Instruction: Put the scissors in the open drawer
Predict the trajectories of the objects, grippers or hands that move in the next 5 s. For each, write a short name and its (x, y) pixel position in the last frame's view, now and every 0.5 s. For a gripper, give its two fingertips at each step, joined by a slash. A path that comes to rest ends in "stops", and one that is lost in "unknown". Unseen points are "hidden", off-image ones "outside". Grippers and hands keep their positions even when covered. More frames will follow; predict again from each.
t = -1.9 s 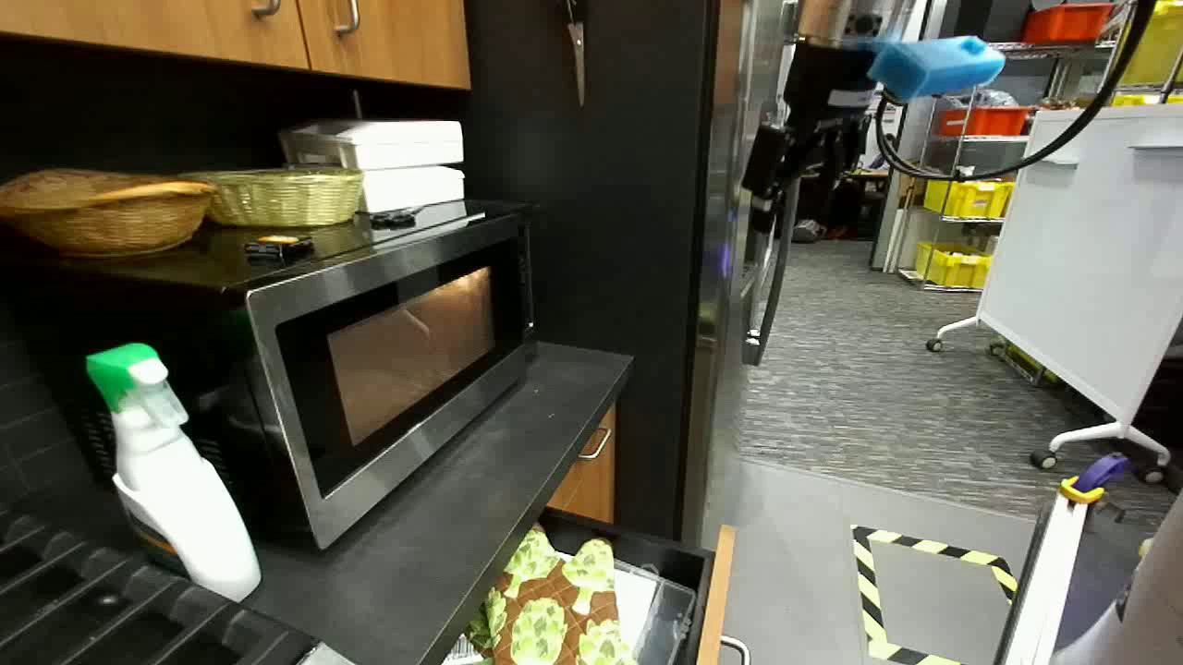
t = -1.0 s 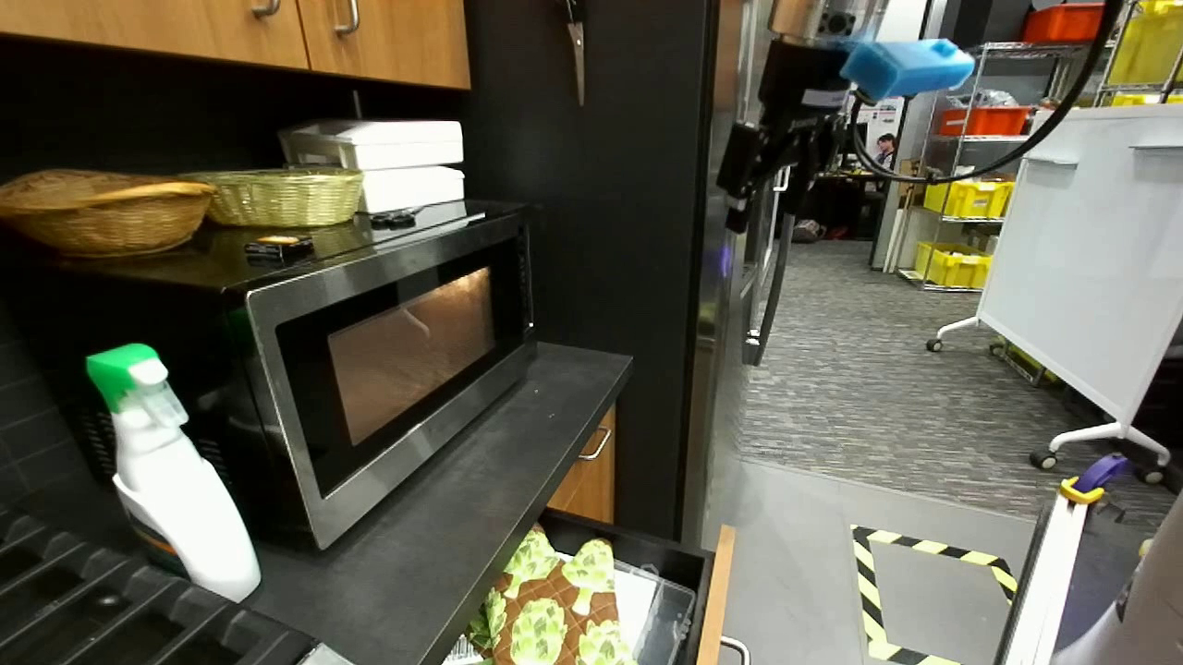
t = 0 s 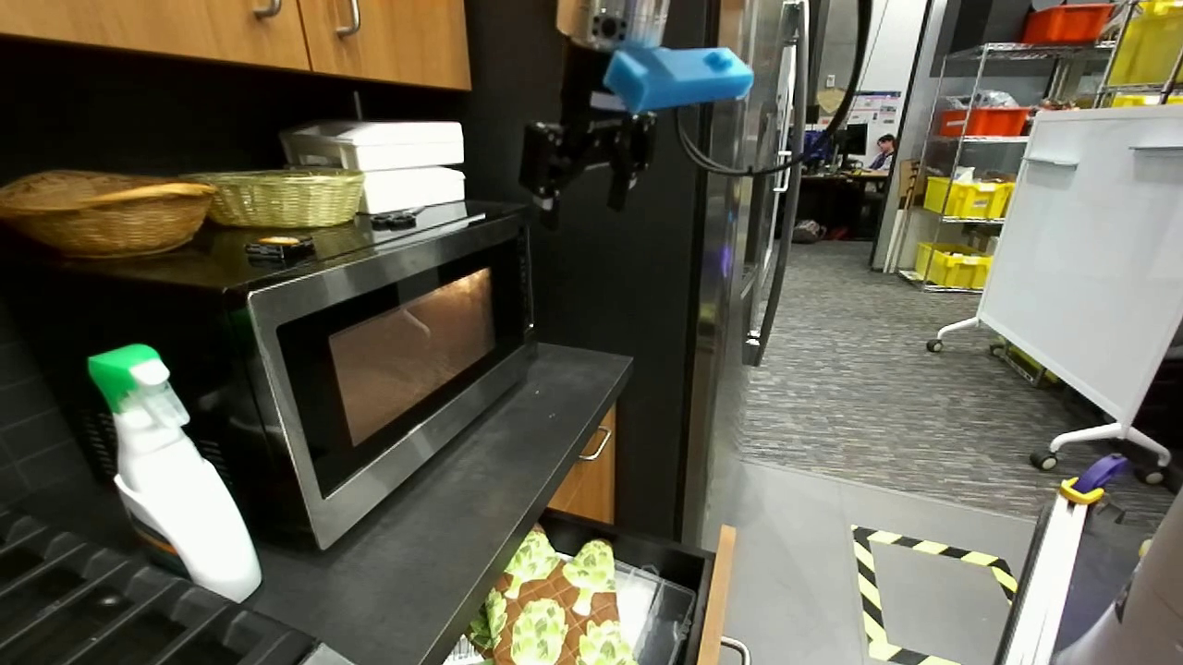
black two-finger gripper: (549, 225)/(616, 207) (473, 211)/(545, 196) (404, 197)/(482, 186) (385, 190)/(464, 180) (382, 184)/(461, 177) (384, 178)/(461, 175) (386, 173)/(462, 172) (391, 180)/(463, 183) (396, 186)/(467, 190) stops

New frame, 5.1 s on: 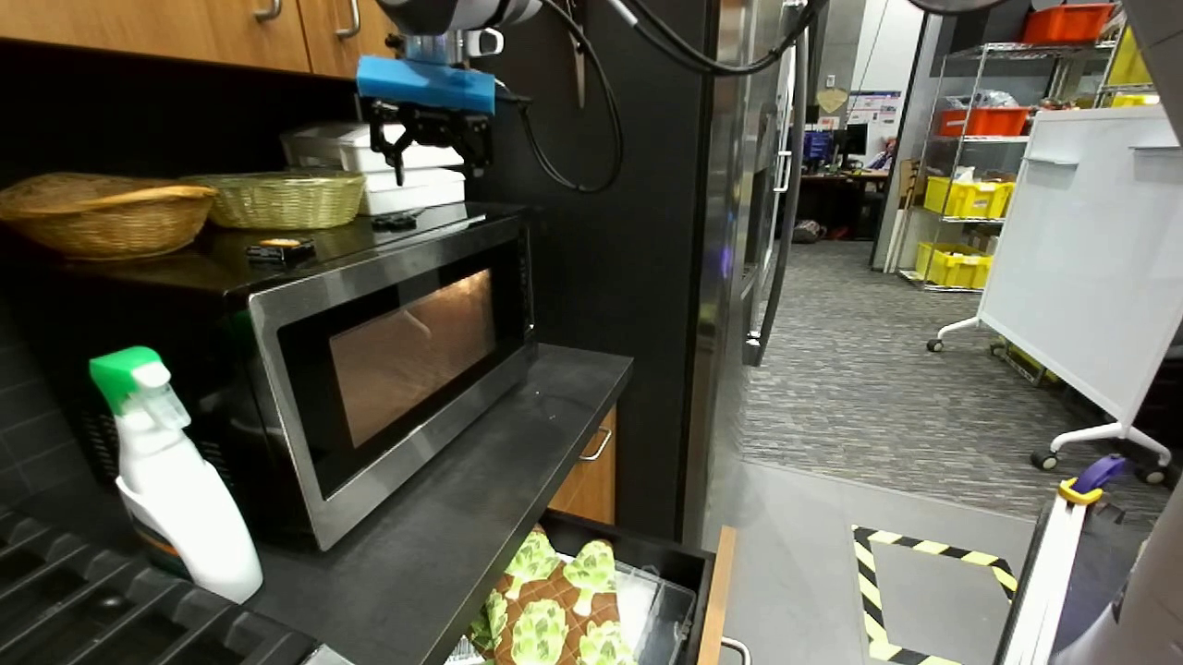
black two-finger gripper: (399, 185)/(470, 192) (399, 185)/(470, 192) (396, 184)/(466, 191) (392, 183)/(462, 190) (391, 183)/(461, 188) (408, 187)/(477, 190) (414, 198)/(482, 196) (411, 206)/(480, 204) (407, 209)/(475, 207) stops

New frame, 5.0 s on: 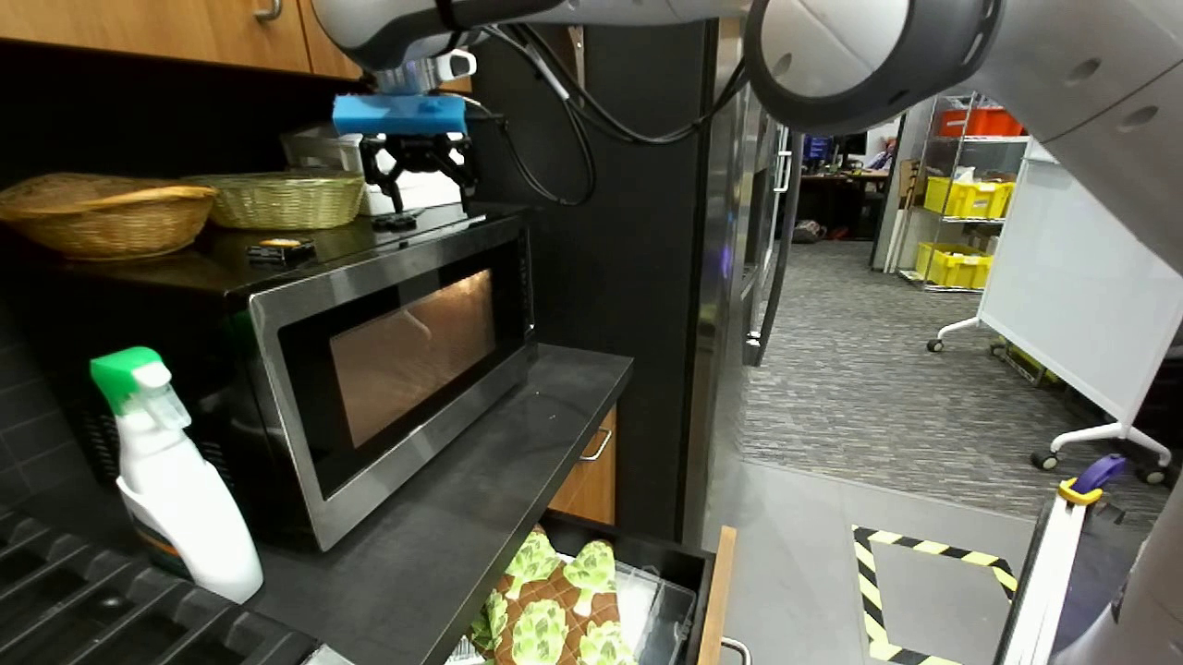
black-handled scissors: (396, 220) (396, 220) (399, 220) (402, 221) (405, 222) (408, 220) (411, 218) (414, 215) (419, 202) (424, 189) (430, 174)
black two-finger gripper: (399, 212)/(468, 212) (401, 209)/(469, 207) (406, 213)/(463, 211) (412, 217)/(456, 215) (418, 222)/(449, 220) (422, 219)/(445, 218) (427, 217)/(442, 216) (431, 213)/(438, 213) (436, 198)/(443, 198) (440, 182)/(448, 182) (446, 166)/(454, 166)

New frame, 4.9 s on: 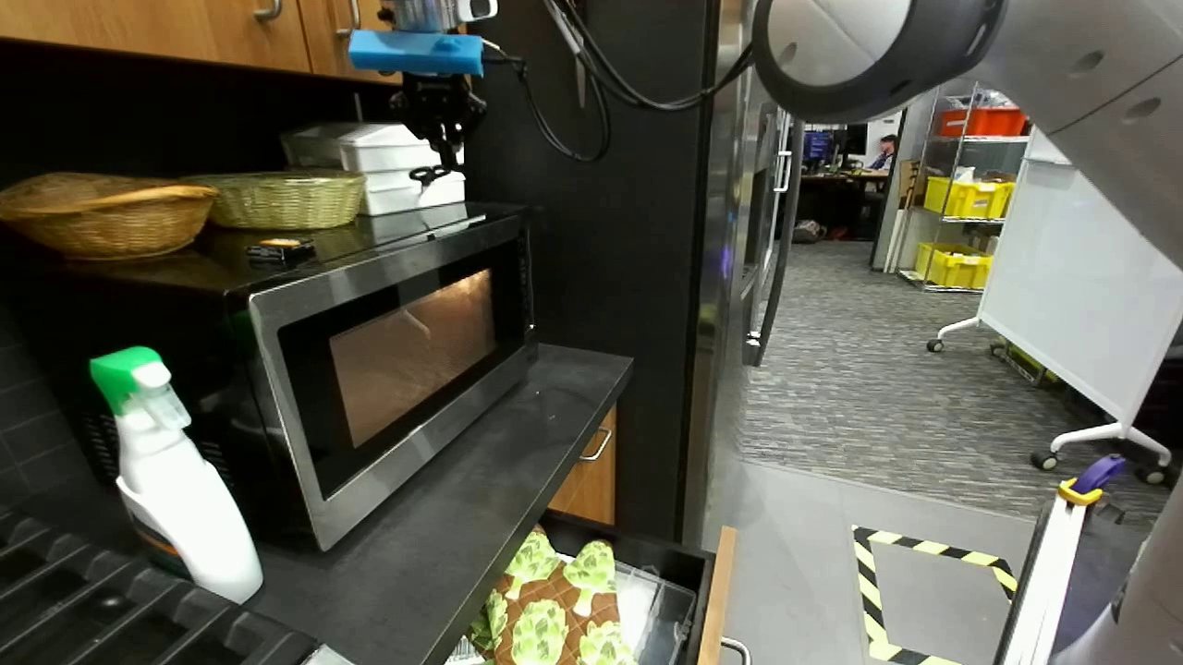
black-handled scissors: (429, 175) (435, 163) (439, 145) (443, 136) (452, 132) (467, 137) (481, 141) (500, 144) (513, 139) (526, 133) (549, 133)
black two-finger gripper: (446, 168)/(453, 168) (451, 152)/(459, 152) (454, 133)/(461, 133) (458, 122)/(465, 123) (470, 116)/(477, 116) (487, 120)/(494, 120) (502, 122)/(509, 122) (522, 121)/(530, 121) (539, 115)/(546, 115) (555, 108)/(563, 108) (579, 103)/(586, 103)

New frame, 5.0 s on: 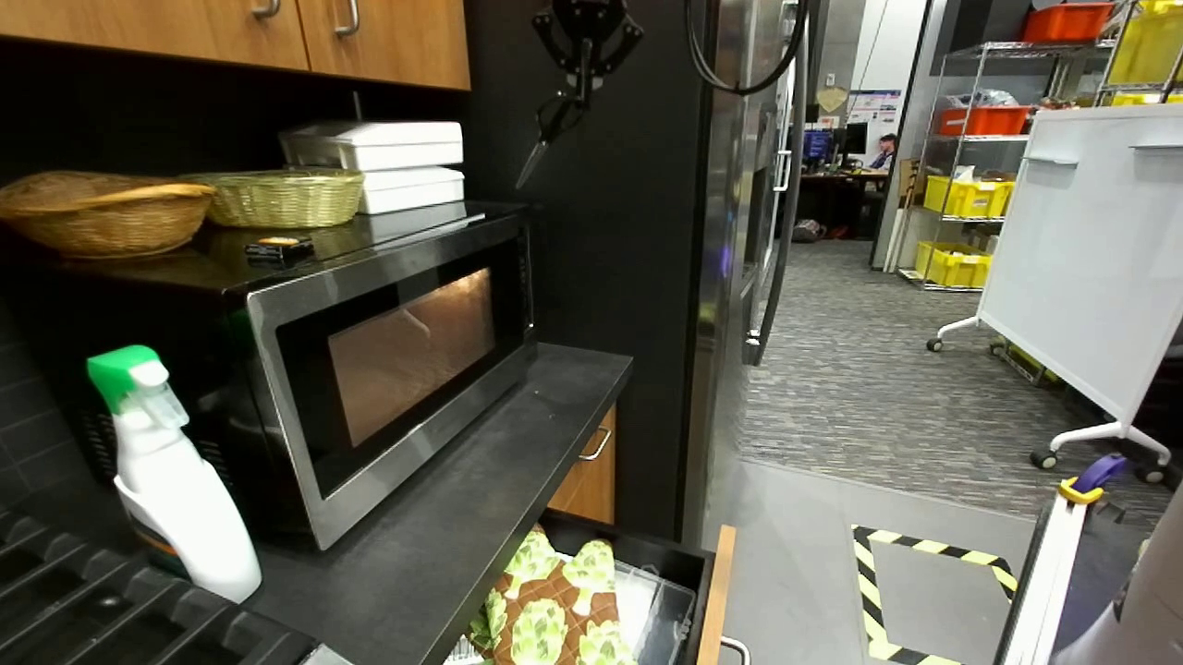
black-handled scissors: (549, 133) (569, 154) (591, 194) (585, 238) (584, 277) (588, 313) (591, 349) (603, 388) (610, 416) (613, 438) (616, 459)
black two-finger gripper: (579, 103)/(586, 103) (598, 126)/(606, 126) (617, 166)/(625, 166) (610, 209)/(618, 209) (611, 247)/(618, 247) (616, 281)/(623, 281) (620, 316)/(627, 316) (631, 352)/(639, 352) (638, 381)/(646, 381) (642, 408)/(650, 408) (646, 432)/(653, 432)

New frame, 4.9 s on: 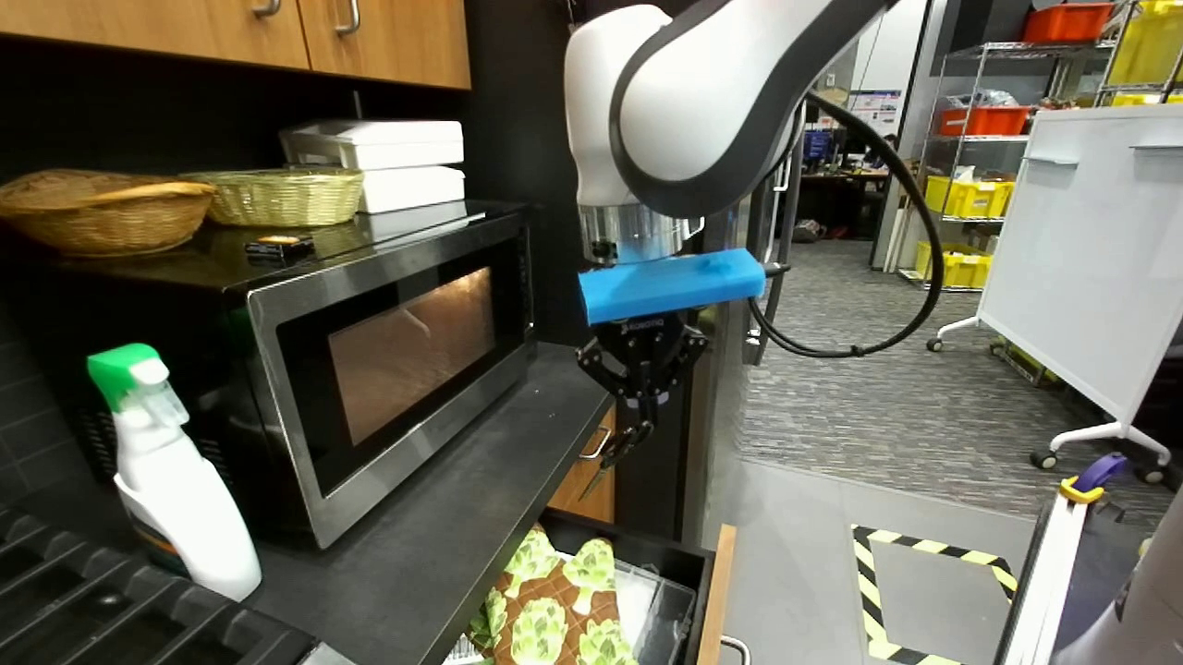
black-handled scissors: (616, 454) (619, 471) (616, 489) (610, 514) (604, 527) (599, 537) (585, 556) (584, 565) (597, 577) (615, 591) (632, 606)
black two-finger gripper: (645, 427)/(653, 427) (647, 447)/(654, 447) (642, 468)/(650, 467) (637, 491)/(644, 489) (631, 503)/(638, 501) (624, 513)/(632, 511) (614, 535)/(622, 533) (617, 551)/(629, 548) (608, 542)/(641, 535) (592, 522)/(651, 509) (575, 501)/(660, 484)

